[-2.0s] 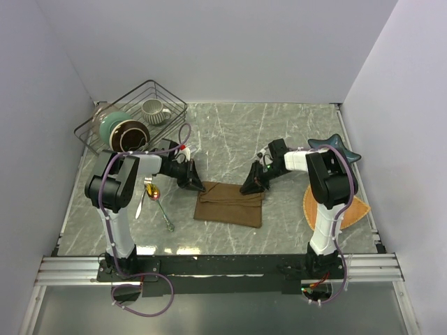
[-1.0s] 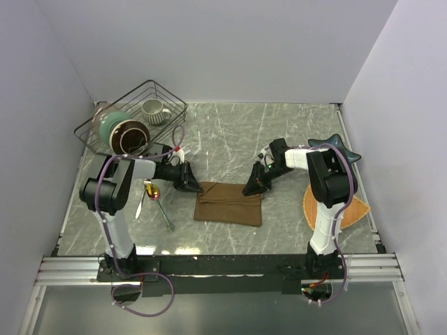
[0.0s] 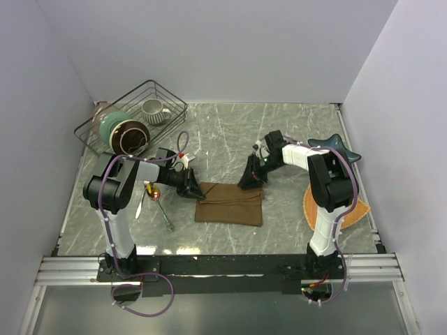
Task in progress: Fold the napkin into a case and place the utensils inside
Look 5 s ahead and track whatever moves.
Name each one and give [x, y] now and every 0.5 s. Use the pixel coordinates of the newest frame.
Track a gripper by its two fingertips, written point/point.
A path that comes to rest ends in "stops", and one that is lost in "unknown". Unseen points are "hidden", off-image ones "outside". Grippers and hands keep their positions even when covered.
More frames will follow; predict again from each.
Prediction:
robot's left gripper: [204, 197]/[205, 197] [204, 198]/[204, 197] [204, 198]/[204, 198] [204, 198]/[205, 197] [196, 183]/[202, 186] [203, 210]/[203, 223] [207, 214]/[206, 220] [208, 215]/[205, 226] [211, 218]/[211, 219] [212, 207]/[212, 207] [214, 194]/[214, 194]
robot's right gripper: [238, 186]/[241, 188] [206, 175]/[208, 176] [206, 182]/[207, 184] [203, 183]/[204, 184] [204, 187]/[205, 188] stops

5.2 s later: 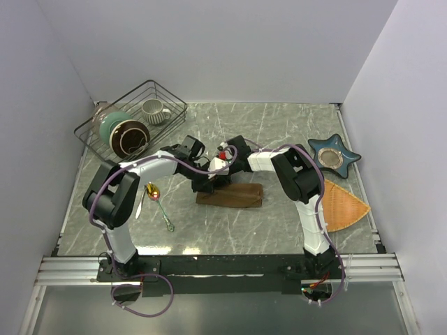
robot's right gripper: [204, 187]/[204, 188] [203, 188]/[204, 188] [200, 190]/[201, 191] [201, 186]/[205, 189] [231, 175]/[238, 179] [251, 171]/[262, 169] [247, 173]/[255, 154] [215, 191]/[215, 180] [214, 195]/[213, 185] [216, 197]/[215, 189] [216, 193]/[216, 193]

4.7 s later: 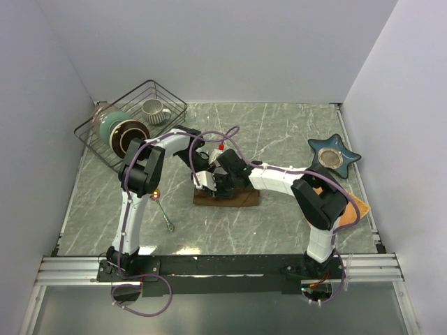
robot's left gripper: [210, 194]/[210, 195] [209, 193]/[209, 195] [196, 177]/[198, 181] [196, 182]/[198, 187] [197, 184]/[199, 188] [199, 185]/[201, 189] stops
robot's right gripper: [216, 196]/[215, 190] [216, 193]/[216, 193] [216, 193]/[216, 193] [215, 192]/[215, 192] [214, 190]/[214, 190] [215, 191]/[215, 191] [216, 194]/[216, 190] [210, 192]/[215, 181] stops

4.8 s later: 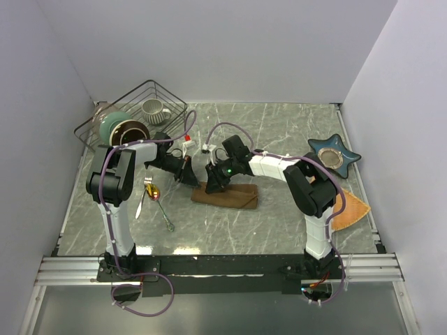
robot's right gripper: [206, 191]/[207, 189] [210, 196]/[210, 196] [212, 199]/[212, 199] [213, 202]/[213, 202] [215, 203]/[215, 203] [214, 202]/[214, 202] [214, 201]/[214, 201] [213, 198]/[213, 198] [213, 198]/[213, 198] [211, 192]/[211, 192] [210, 192]/[210, 192]

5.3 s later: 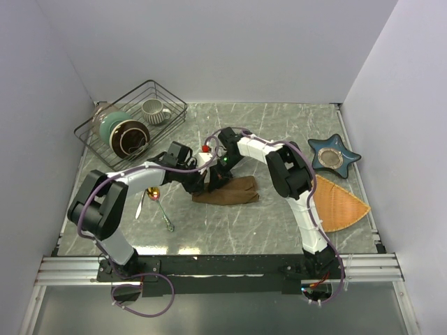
brown cloth napkin: [226, 191] [226, 191] [226, 191] [225, 200] [224, 206] [224, 206] [223, 207] [223, 199] stops
robot's right gripper: [210, 192]/[210, 192] [208, 188]/[209, 189] [220, 172]/[224, 172] [228, 188]/[229, 188] [222, 188]/[229, 188] [218, 198]/[226, 197] [218, 206]/[221, 206] [220, 193]/[220, 193] [224, 200]/[224, 200] [224, 200]/[224, 200] [221, 194]/[221, 194]

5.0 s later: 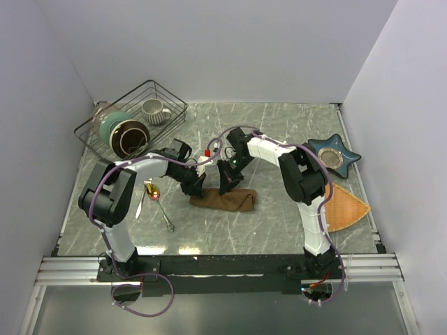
robot's left gripper: [203, 197]/[203, 197] [202, 194]/[203, 198] [210, 182]/[212, 191] [218, 184]/[219, 192] [217, 192]/[217, 193] [217, 192]/[217, 193] [217, 192]/[217, 193] [217, 191]/[217, 194] [219, 181]/[220, 189] [233, 189]/[234, 193] [228, 192]/[230, 191]
robot's right gripper: [221, 194]/[221, 194] [223, 195]/[223, 195] [223, 195]/[223, 195] [222, 195]/[222, 195] [222, 195]/[223, 195] [236, 187]/[242, 190] [239, 201]/[246, 205] [245, 201]/[246, 202] [245, 199]/[245, 199] stops

